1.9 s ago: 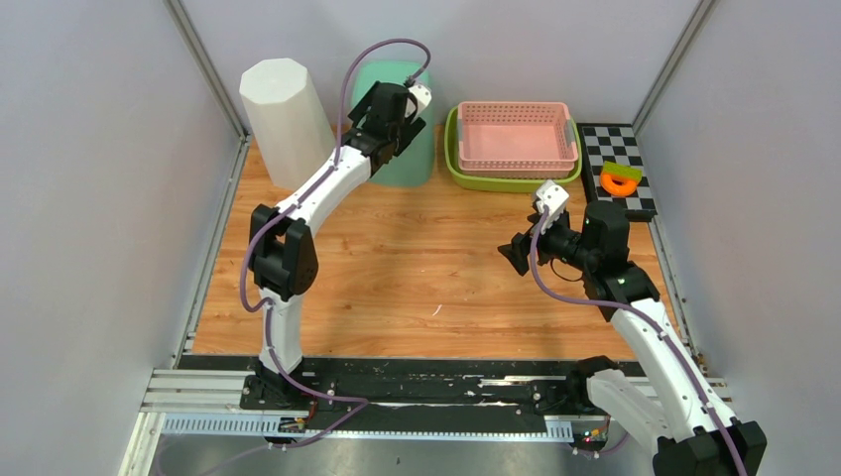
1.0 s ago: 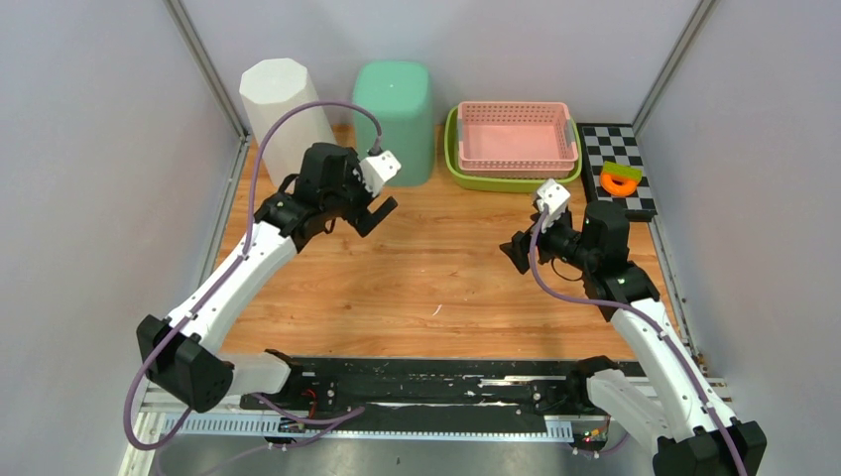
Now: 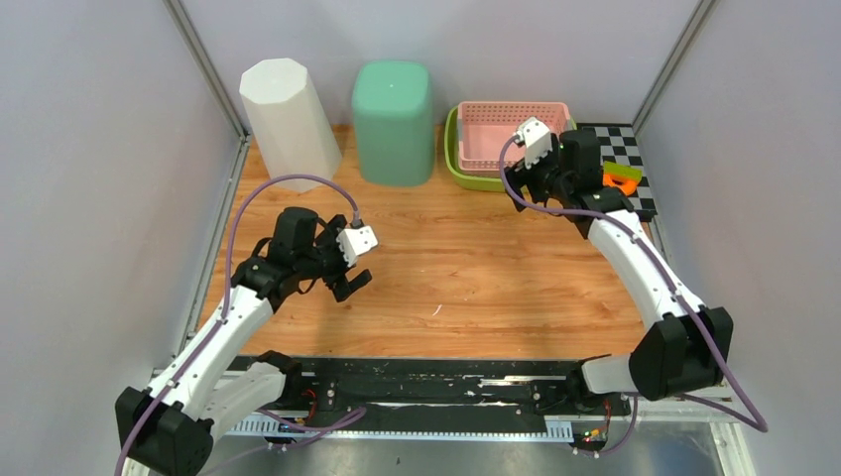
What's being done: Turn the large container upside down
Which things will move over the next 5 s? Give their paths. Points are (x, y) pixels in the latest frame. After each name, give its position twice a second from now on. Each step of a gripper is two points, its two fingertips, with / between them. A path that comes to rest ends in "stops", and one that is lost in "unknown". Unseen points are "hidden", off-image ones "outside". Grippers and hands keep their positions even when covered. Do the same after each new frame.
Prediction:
pink perforated basket: (515, 137) (515, 137) (515, 137) (515, 137) (515, 137) (516, 137) (520, 132) (529, 115) (528, 117) (503, 159) (493, 208)
robot's right gripper: (507, 189)/(536, 167) (499, 178)/(524, 149) (494, 165)/(511, 137) (491, 180)/(503, 156) (491, 174)/(497, 160) (494, 165)/(495, 161) (497, 156)/(497, 155) (504, 139)/(504, 138) (508, 143)/(508, 142) (487, 194)/(487, 193) (490, 235)/(490, 234)

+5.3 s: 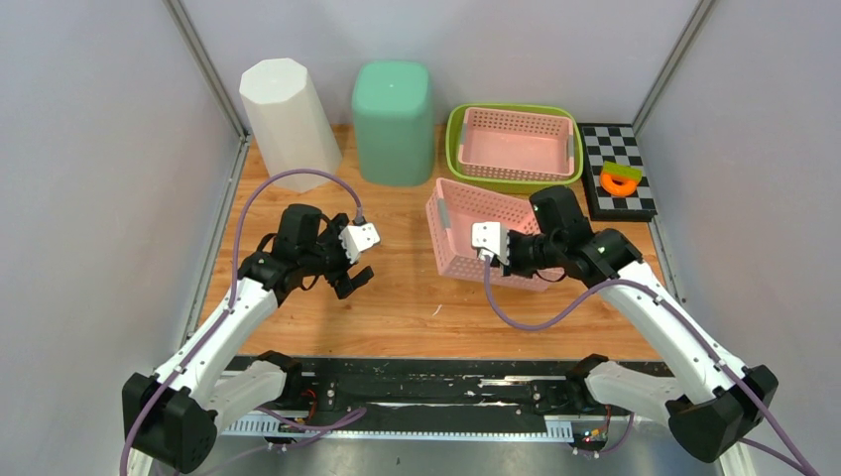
pink perforated basket: (491, 235) (490, 254) (490, 265) (487, 277) (488, 282) (489, 283) (489, 283) (490, 284) (491, 285) (492, 285) (486, 277)
robot's left gripper: (352, 245)/(368, 280) (353, 245)/(368, 281) (353, 240)/(368, 279) (388, 217)/(390, 263) (424, 240)/(412, 284) (438, 250)/(423, 287) (434, 248)/(422, 279) (435, 253)/(426, 277) (430, 258)/(425, 272) (423, 259)/(421, 269) (418, 261)/(417, 268)
robot's right gripper: (488, 262)/(488, 261) (483, 288)/(483, 287) (482, 297)/(482, 296) (482, 306)/(482, 305) (482, 308)/(482, 307) (482, 308)/(482, 307) (482, 309)/(482, 308) (482, 309)/(482, 308) (478, 305)/(478, 304) (477, 298)/(477, 296) (479, 294)/(474, 270)

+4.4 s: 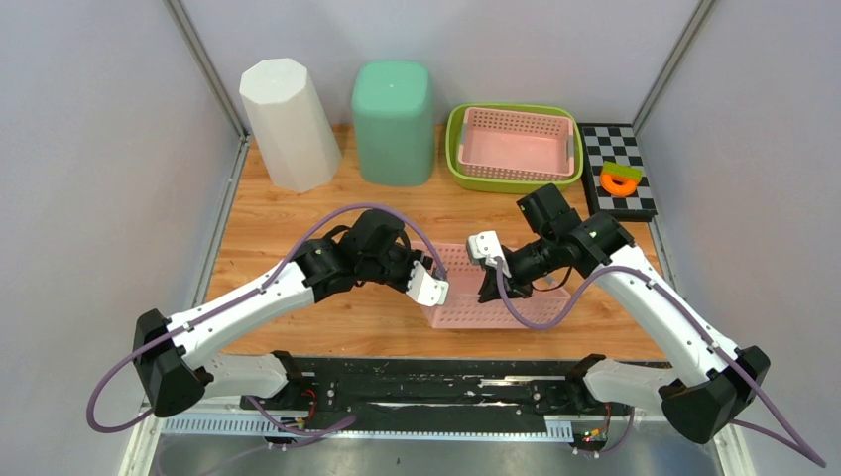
pink perforated basket: (494, 287) (488, 279) (481, 271) (475, 262) (469, 252) (463, 242) (459, 238) (459, 240) (462, 242) stops
robot's left gripper: (424, 260)/(422, 269) (420, 264)/(419, 271) (414, 257)/(414, 263) (411, 256)/(412, 261) (402, 248)/(403, 252) (397, 246)/(399, 249) (393, 247)/(395, 250) (394, 255)/(396, 257) (396, 258)/(398, 261) stops
robot's right gripper: (478, 300)/(477, 299) (478, 296)/(473, 276) (485, 273)/(486, 244) (498, 225)/(512, 198) (529, 193)/(552, 177) (529, 196)/(550, 190) (527, 194)/(547, 190) (527, 188)/(546, 185) (519, 189)/(537, 190) (515, 184)/(529, 187) (515, 185)/(529, 188)

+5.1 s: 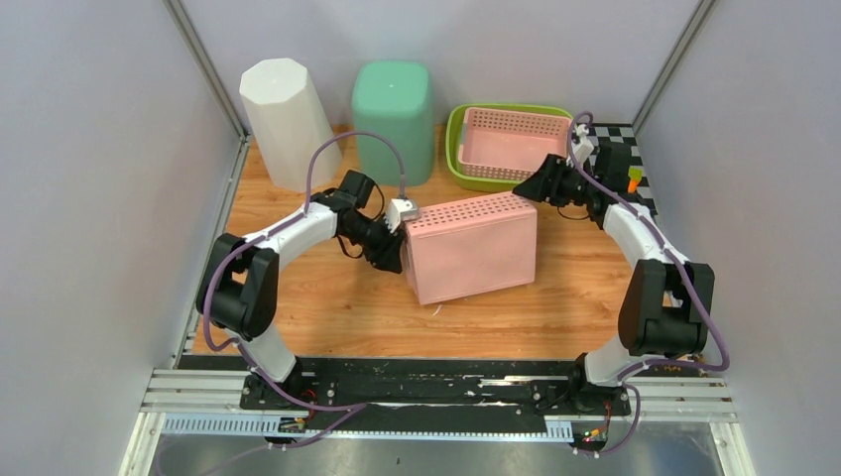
pink perforated basket: (469, 247) (469, 246) (465, 245) (464, 245) (464, 245) (464, 245) (455, 250) (456, 254) (457, 256) (457, 256) (462, 266)
robot's left gripper: (399, 263)/(402, 270) (397, 260)/(403, 272) (399, 258)/(406, 271) (399, 254)/(407, 270) (395, 242)/(408, 267) (397, 245)/(410, 268) (399, 254)/(410, 275) (400, 256)/(409, 278) (396, 248)/(406, 273) (385, 245)/(396, 275) (382, 242)/(395, 273)
robot's right gripper: (514, 189)/(529, 192) (514, 192)/(528, 196) (513, 195)/(527, 199) (515, 199)/(529, 203) (511, 207)/(528, 210) (502, 217)/(519, 219) (496, 238)/(511, 236) (498, 274)/(511, 267) (495, 222)/(509, 209) (474, 220)/(487, 211) (479, 236)/(491, 226)

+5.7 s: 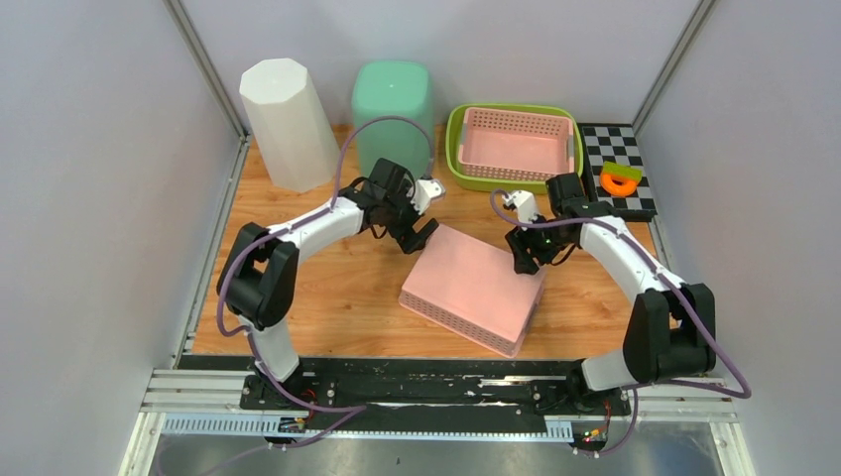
pink perforated basket: (473, 289) (473, 289) (480, 285) (508, 271) (550, 276) (586, 282) (612, 283) (627, 287) stops
robot's left gripper: (406, 219)/(424, 246) (394, 230)/(402, 265) (404, 257)/(408, 292) (445, 223)/(458, 255) (491, 238)/(505, 269) (531, 253)/(542, 286) (546, 249)/(559, 282) (546, 244)/(560, 277) (522, 210)/(536, 247) (388, 217)/(403, 251) (362, 252)/(370, 289)
robot's right gripper: (516, 270)/(530, 255) (506, 251)/(520, 238) (497, 252)/(511, 242) (530, 261)/(546, 250) (570, 278)/(591, 268) (602, 284)/(625, 276) (634, 285)/(657, 281) (652, 285)/(676, 284) (644, 253)/(673, 248) (570, 240)/(594, 227) (531, 175)/(551, 159)

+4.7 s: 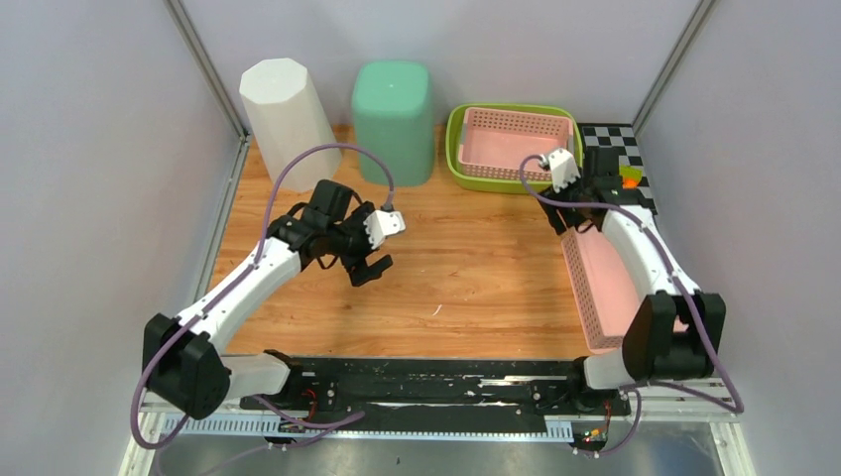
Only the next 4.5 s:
pink perforated basket: (516, 145) (516, 145) (516, 145) (516, 145) (516, 145) (518, 144) (523, 132) (521, 121) (489, 172) (450, 220)
robot's left gripper: (370, 239)/(382, 275) (356, 262)/(364, 298) stops
robot's right gripper: (551, 223)/(573, 208) (520, 164)/(535, 148) (512, 166)/(522, 150) (508, 175)/(516, 159) (507, 177)/(510, 168) (507, 174)/(507, 173) (510, 163)/(511, 162) (508, 149)/(509, 148) (480, 198)/(480, 197) (447, 224)/(447, 224)

